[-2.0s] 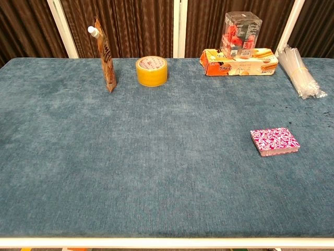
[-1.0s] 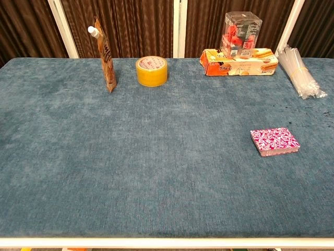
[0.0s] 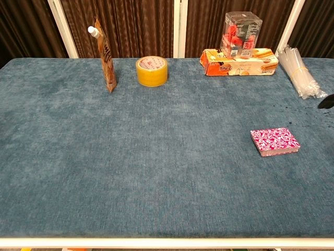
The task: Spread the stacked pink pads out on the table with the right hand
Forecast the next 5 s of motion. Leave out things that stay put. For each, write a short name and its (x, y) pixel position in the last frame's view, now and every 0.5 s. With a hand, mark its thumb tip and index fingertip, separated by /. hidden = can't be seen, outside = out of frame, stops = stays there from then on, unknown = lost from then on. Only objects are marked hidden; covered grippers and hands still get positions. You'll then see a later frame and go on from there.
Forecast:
pink patterned pad of cards: (275, 139) (275, 139) (275, 139) (275, 139) (275, 139) (275, 139) (275, 139) (275, 138) (275, 134) (271, 126) (257, 107)
five-fingered robot hand: (333, 141)/(319, 107) (304, 147)/(283, 118) (286, 150)/(265, 124) (281, 151)/(260, 125) (279, 152)/(259, 127) (278, 153)/(260, 129) (278, 152)/(261, 130) (278, 150)/(262, 128) (277, 146)/(261, 125) (274, 138)/(258, 117) (260, 118)/(245, 99)

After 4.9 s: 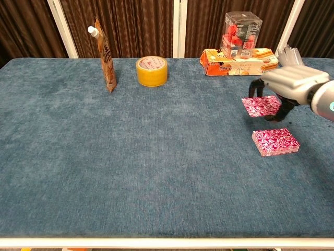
pink patterned pad of cards: (262, 106) (234, 109) (231, 112) stops
five-fingered robot hand: (265, 117)/(250, 98) (239, 121)/(223, 101) (234, 122)/(219, 104) (238, 112)/(220, 90) (282, 127)/(258, 98) (306, 143)/(278, 112) (294, 149)/(267, 119) (283, 154)/(259, 126) (281, 153)/(260, 129) (281, 152)/(262, 130) (280, 150)/(262, 129)

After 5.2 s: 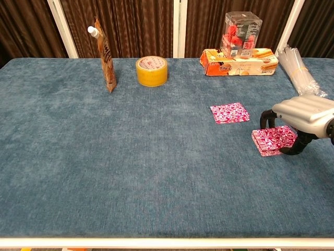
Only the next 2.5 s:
pink patterned pad of cards: (277, 138) (280, 125) (294, 106) (290, 109) stops
five-fingered robot hand: (280, 150)/(262, 129) (283, 136)/(267, 116) (296, 116)/(283, 97) (290, 118)/(279, 100) (294, 121)/(273, 87) (329, 104)/(312, 51)

